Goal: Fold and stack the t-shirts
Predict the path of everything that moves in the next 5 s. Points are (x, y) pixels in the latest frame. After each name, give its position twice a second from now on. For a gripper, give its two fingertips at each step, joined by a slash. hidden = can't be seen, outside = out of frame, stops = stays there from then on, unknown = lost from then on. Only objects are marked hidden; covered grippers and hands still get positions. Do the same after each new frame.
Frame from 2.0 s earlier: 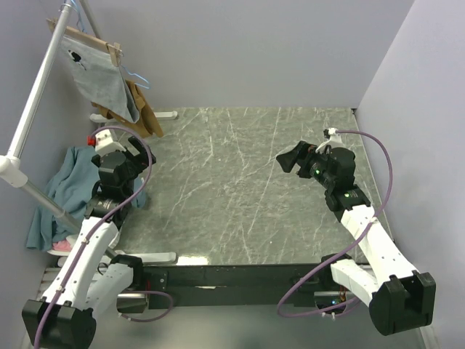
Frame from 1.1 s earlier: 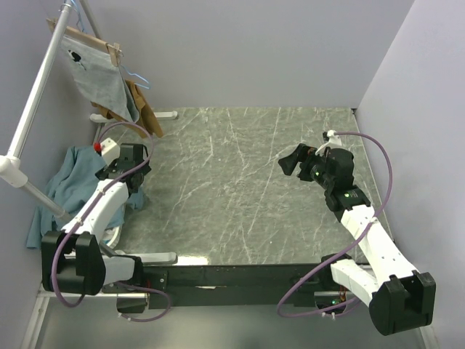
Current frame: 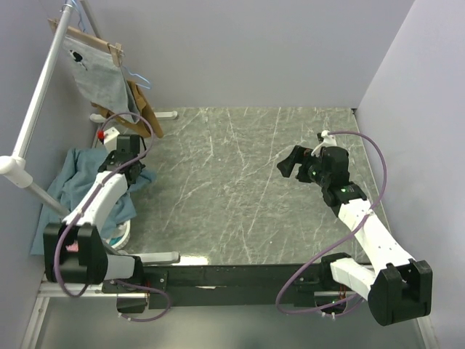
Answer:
blue-grey t-shirt: (89, 193) (112, 183) (227, 194) (240, 191) (240, 191) (240, 191) (240, 191) (240, 191) (238, 185) (238, 167) (237, 189)
robot's left gripper: (130, 169)/(131, 169) (168, 138)/(169, 138) (261, 155)/(276, 158) (185, 168)/(209, 165) (139, 189)/(159, 177) (136, 187)/(156, 175) (159, 188)/(182, 182) (185, 191)/(196, 190) (187, 176)/(187, 176) (164, 140)/(168, 139) (177, 165)/(177, 165)
robot's right gripper: (278, 164)/(297, 168) (278, 164)/(297, 167) (305, 156)/(327, 165) (293, 163)/(314, 171) (289, 166)/(309, 174) (288, 176)/(308, 184) (281, 179)/(301, 186) (279, 179)/(298, 185) (296, 168)/(296, 168) (310, 160)/(311, 160) (296, 173)/(297, 172)

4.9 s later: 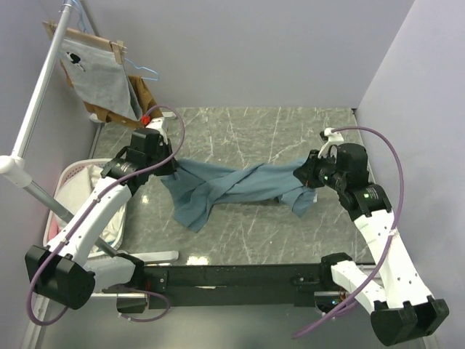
blue-grey t-shirt: (235, 188) (243, 198) (243, 198) (243, 198) (243, 198) (244, 198) (254, 196) (242, 198) (241, 203) stops
robot's left gripper: (177, 165)/(177, 165) (171, 176)/(195, 172) (195, 218)/(218, 221) (191, 218)/(210, 220) (202, 217)/(210, 218) (208, 217)/(208, 217) (201, 179)/(201, 179) (153, 180)/(153, 180) (171, 186)/(171, 186) (181, 187)/(181, 187) (181, 189)/(181, 189)
robot's right gripper: (296, 171)/(296, 171) (299, 183)/(300, 183) (298, 178)/(300, 178) (296, 176)/(299, 177) (296, 177)/(299, 177) (296, 177)/(299, 178) (290, 178)/(311, 181) (267, 200)/(277, 200) (259, 205)/(275, 204) (277, 182)/(295, 185) (270, 189)/(270, 189)

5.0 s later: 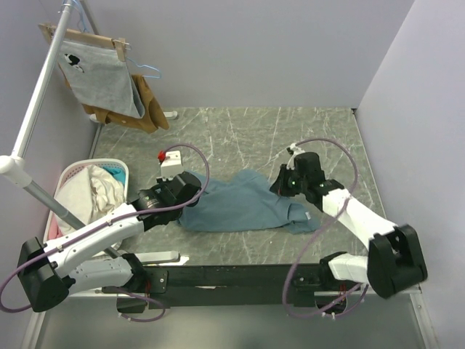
blue-grey t-shirt: (242, 204) (241, 208) (241, 210) (241, 210) (241, 211) (235, 218) (235, 218) (235, 218) (235, 218) (250, 199) (254, 183)
robot's left gripper: (181, 189)/(181, 189) (183, 189)/(183, 189) (184, 189)/(184, 189) (185, 190)/(185, 190) (183, 191)/(183, 191) (185, 192)/(185, 192) (185, 192)/(185, 192) (185, 192)/(185, 192) (185, 192)/(185, 192) (176, 175)/(176, 175) (132, 141)/(132, 141)
robot's right gripper: (270, 189)/(270, 189) (250, 239)/(262, 236) (264, 198)/(282, 198) (249, 206)/(258, 206) (260, 195)/(260, 195) (230, 254)/(233, 252) (242, 230)/(258, 223) (256, 234)/(274, 232) (260, 232)/(260, 232) (293, 183)/(293, 183) (363, 145)/(363, 145)

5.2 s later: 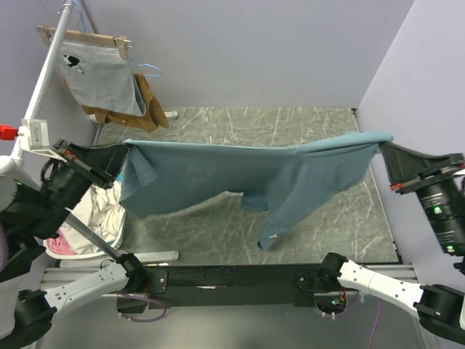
blue-grey t-shirt: (253, 179) (244, 189) (235, 192) (232, 167) (234, 171) (234, 171) (235, 171) (237, 174) (238, 186) (239, 196) (237, 196)
brown garment on blue hanger: (121, 98) (120, 98) (118, 97) (114, 95) (108, 94) stops
robot's left gripper: (133, 140)/(133, 140) (160, 114)/(160, 114) (164, 138)/(164, 138) (173, 106)/(189, 102) (169, 120)/(193, 116) (181, 190)/(204, 187) (177, 198)/(201, 195) (192, 213)/(216, 211) (194, 248)/(219, 244) (175, 199)/(199, 190) (174, 190)/(196, 183)
robot's right gripper: (380, 136)/(380, 136) (362, 99)/(362, 99) (305, 131)/(305, 131) (285, 82)/(305, 88) (289, 133)/(311, 140) (273, 199)/(294, 203) (264, 197)/(285, 201) (276, 211)/(298, 217) (275, 206)/(298, 213) (265, 197)/(287, 201) (271, 204)/(293, 210)

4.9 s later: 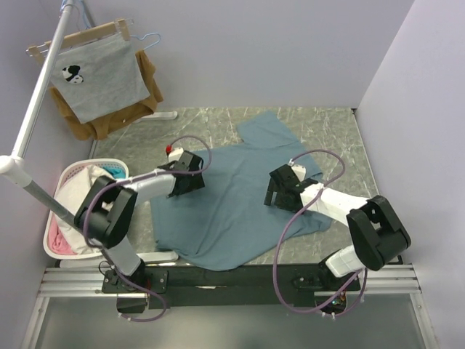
robot's left gripper: (174, 192)/(196, 185) (175, 173)/(196, 167) (172, 153)/(194, 147) (167, 161)/(188, 154) (171, 165)/(191, 160) (174, 163)/(191, 159) (185, 157)/(198, 156) (178, 161)/(190, 161) (180, 162)/(187, 162) (183, 161)/(183, 161) (182, 148)/(182, 148)
robot's right gripper: (271, 204)/(293, 209) (273, 213)/(295, 220) (292, 140)/(313, 151) (288, 131)/(306, 139) (285, 119)/(302, 126) (287, 119)/(303, 128) (288, 119)/(301, 130) (288, 120)/(301, 130) (287, 120)/(301, 130) (287, 120)/(300, 130) (291, 122)/(303, 132)

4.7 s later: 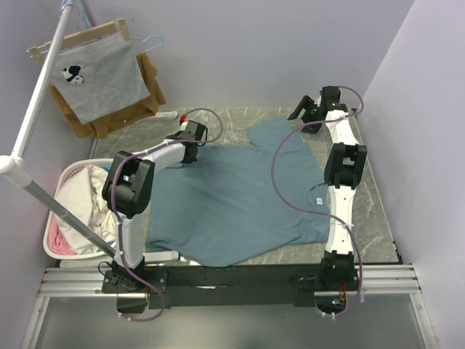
blue-grey t-shirt: (237, 196) (237, 196) (237, 196) (237, 196) (237, 199) (237, 205) (237, 210) stops
robot's left gripper: (183, 159)/(183, 159) (183, 148)/(183, 148) (183, 149)/(183, 149) (182, 149)/(182, 149) (168, 142)/(168, 142) (160, 161)/(160, 161) (155, 170)/(155, 170) (155, 184)/(156, 184) (141, 186)/(161, 185) (151, 175)/(170, 174) (152, 183)/(171, 181)
robot's right gripper: (288, 120)/(301, 130) (290, 124)/(301, 133) (287, 132)/(293, 136) (289, 136)/(289, 136) (297, 126)/(297, 126) (307, 154)/(307, 154) (313, 176)/(313, 176) (317, 186)/(317, 186) (314, 180)/(333, 190) (307, 172)/(324, 182) (304, 168)/(321, 176)

